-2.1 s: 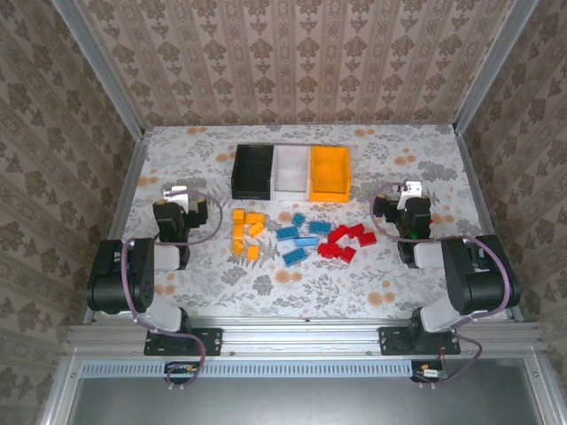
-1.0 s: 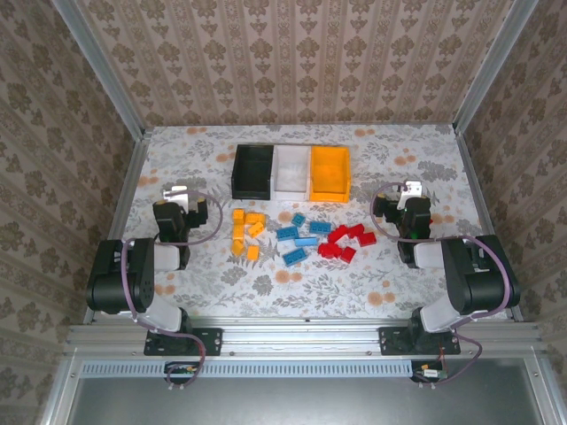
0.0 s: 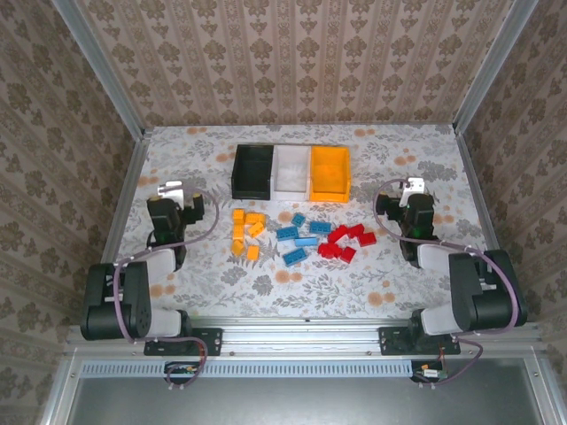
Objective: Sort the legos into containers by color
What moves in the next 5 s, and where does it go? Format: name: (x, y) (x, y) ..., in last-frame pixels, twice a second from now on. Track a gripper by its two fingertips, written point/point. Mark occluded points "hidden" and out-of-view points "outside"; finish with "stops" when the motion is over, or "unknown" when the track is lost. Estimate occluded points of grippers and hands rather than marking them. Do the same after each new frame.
small red lego brick: hidden hidden (424, 221) (424, 221) (424, 221) (424, 221) (424, 221) (417, 212) (396, 196) (329, 165) (327, 183)
robot's left gripper: (161, 197)/(193, 195) (149, 183)/(182, 174) (180, 183)/(210, 177) (201, 198)/(228, 197) (209, 202)/(236, 203) stops
robot's right gripper: (383, 192)/(414, 193) (398, 160)/(431, 169) (394, 170)/(423, 185) (392, 191)/(420, 208) (403, 206)/(430, 222) (417, 215)/(436, 231) (418, 215)/(431, 226) (422, 219)/(430, 224) (391, 188)/(399, 193) (321, 162)/(330, 163) (321, 178)/(333, 179)

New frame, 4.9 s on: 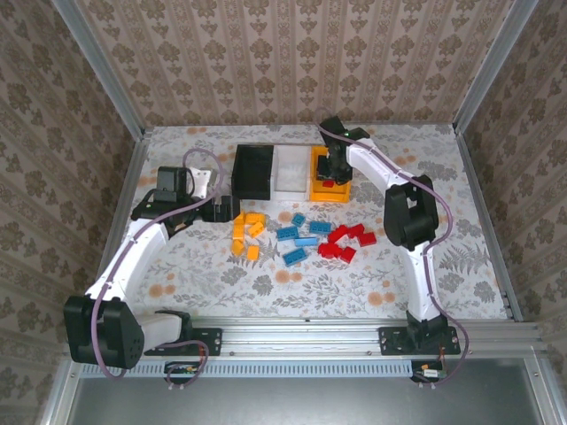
red lego brick: (367, 239) (367, 239) (367, 239) (367, 239) (367, 239) (369, 239) hidden hidden (330, 185) (335, 187) (336, 188)
robot's left gripper: (211, 204)/(238, 206) (211, 204)/(238, 206) (219, 205)/(244, 208) (238, 213)/(261, 222) (237, 214)/(260, 223) (237, 215)/(260, 224) (237, 215)/(260, 224) (235, 214)/(259, 223) (234, 214)/(258, 223) (236, 215)/(260, 225) (268, 244)/(285, 262)
robot's right gripper: (323, 179)/(333, 180) (320, 168)/(339, 170) (356, 195)/(380, 196) (355, 237)/(378, 237) (357, 241)/(379, 240) (361, 240)/(375, 240) (360, 212)/(375, 213) (330, 168)/(344, 171) (319, 179)/(335, 181) (317, 171)/(337, 174) (339, 209)/(362, 211)

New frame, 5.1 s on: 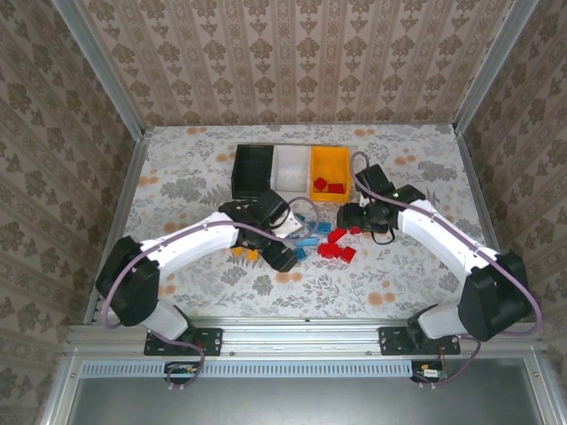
blue lego brick: (294, 257) hidden hidden hidden hidden hidden hidden hidden (298, 181) stops
robot's left gripper: (274, 246)/(289, 263) (287, 252)/(299, 266) (286, 253)/(296, 265) (291, 256)/(296, 262) (283, 206)/(290, 210) (286, 176)/(293, 179) (286, 182)/(293, 185) (280, 179)/(295, 186) (248, 229)/(267, 236) (245, 256)/(263, 261) (243, 254)/(260, 258)
robot's right gripper: (343, 222)/(365, 224) (348, 228)/(370, 232) (347, 229)/(369, 233) (345, 218)/(367, 223) (345, 220)/(366, 225) (344, 227)/(365, 232) (351, 238)/(373, 243) (350, 237)/(372, 242) (340, 238)/(361, 242) (336, 245)/(357, 248) (335, 245)/(356, 248)

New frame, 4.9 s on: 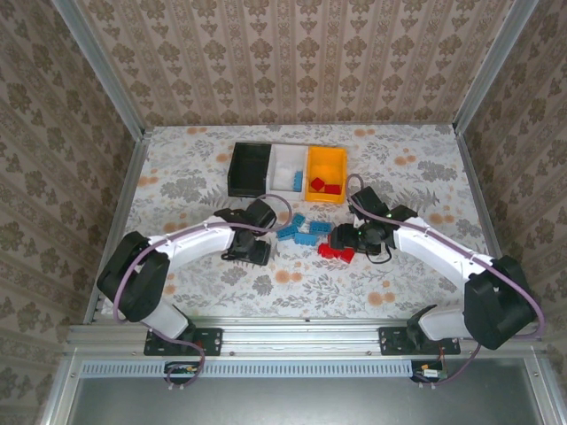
yellow lego brick: hidden hidden hidden (256, 229) (256, 229) (256, 229) (256, 229) (256, 229) (256, 230) (254, 222) (248, 201)
robot's left gripper: (243, 254)/(261, 258) (247, 254)/(261, 258) (250, 251)/(257, 253) (237, 176)/(244, 177) (243, 169)/(249, 170) (240, 171)/(255, 173) (240, 190)/(256, 195) (252, 224)/(264, 230) (253, 225)/(265, 231) (252, 229)/(263, 235) (254, 234)/(260, 237)
robot's right gripper: (335, 244)/(356, 247) (333, 247)/(355, 250) (333, 247)/(354, 250) (330, 249)/(352, 252) (331, 255)/(353, 258) (334, 254)/(356, 257) stops

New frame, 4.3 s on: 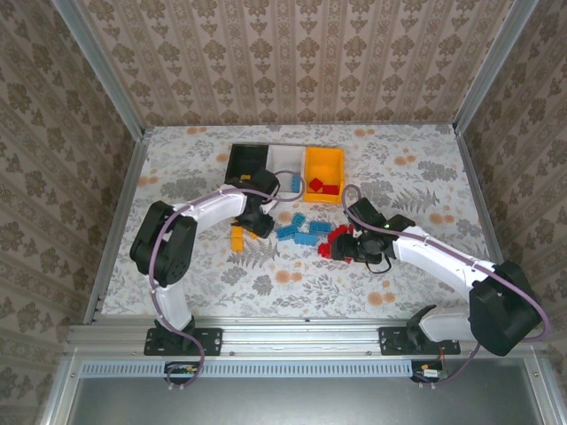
red lego brick: (325, 251) (325, 251) (325, 251) (325, 251) (325, 251) (325, 251) (325, 251) (325, 251) (319, 258) (315, 262) (315, 263)
yellow lego brick: (256, 230) (250, 209) (245, 188) (240, 171) (241, 170) (247, 171) hidden hidden (248, 167) stops
robot's left gripper: (252, 226)/(263, 232) (252, 232)/(261, 238) (253, 232)/(259, 236) (238, 158)/(245, 159) (239, 158)/(245, 160) (244, 164)/(253, 166) (238, 161)/(255, 165) (230, 167)/(252, 171) (219, 192)/(244, 196) (216, 201)/(242, 204) (213, 200)/(240, 203)
robot's right gripper: (337, 253)/(359, 256) (337, 254)/(359, 256) (336, 254)/(358, 256) (337, 254)/(359, 256) (340, 255)/(362, 258) (347, 257)/(370, 260) (349, 255)/(372, 257) (345, 253)/(366, 258) (344, 246)/(363, 253) (350, 253)/(363, 258) (353, 254)/(362, 258)

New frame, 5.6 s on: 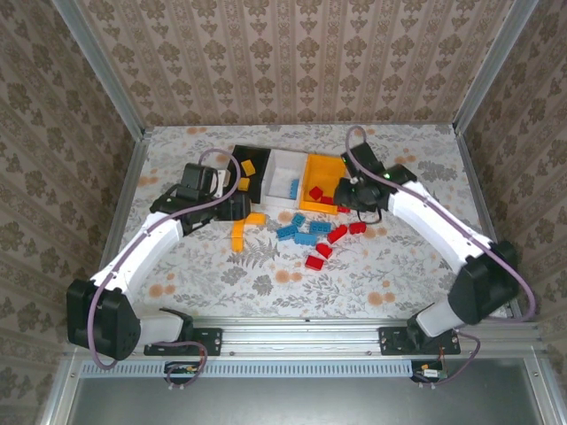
black bin: (246, 174) (246, 174) (251, 175) (259, 174) stops
white bin: (284, 179) (284, 179) (289, 180) (297, 177) stops
orange bin: (322, 184) (322, 184) (328, 184) (337, 178) (341, 176) stops
small red lego brick: (315, 193) (315, 193) (320, 193) (329, 189) stops
red lego brick: (329, 200) (329, 200) (333, 201) (343, 195) (347, 193) stops
red lego brick: (344, 206) (319, 182) (332, 174) (337, 173) stops
blue lego brick: (294, 189) (294, 189) (299, 189) (307, 186) (312, 185) stops
yellow lego brick: (243, 184) (243, 184) (247, 185) (255, 184) stops
yellow lego brick: (248, 167) (248, 167) (252, 168) (259, 168) stops
robot's left gripper: (219, 206)/(245, 206) (217, 215)/(243, 213) (214, 218)/(241, 215) (213, 219)/(240, 217) (213, 219)/(241, 217) (214, 227)/(242, 224) (225, 243)/(250, 245) (228, 247)/(245, 248) (232, 244)/(242, 245) (231, 202)/(240, 201) (250, 170)/(258, 170)
robot's right gripper: (340, 199)/(350, 202) (315, 176)/(324, 177) (329, 169)/(337, 170) (333, 161)/(346, 161) (335, 161)/(352, 161) (352, 215)/(371, 217) (351, 231)/(370, 234) (349, 230)/(368, 234) (348, 230)/(366, 234) (343, 231)/(361, 235) (350, 235)/(370, 239)

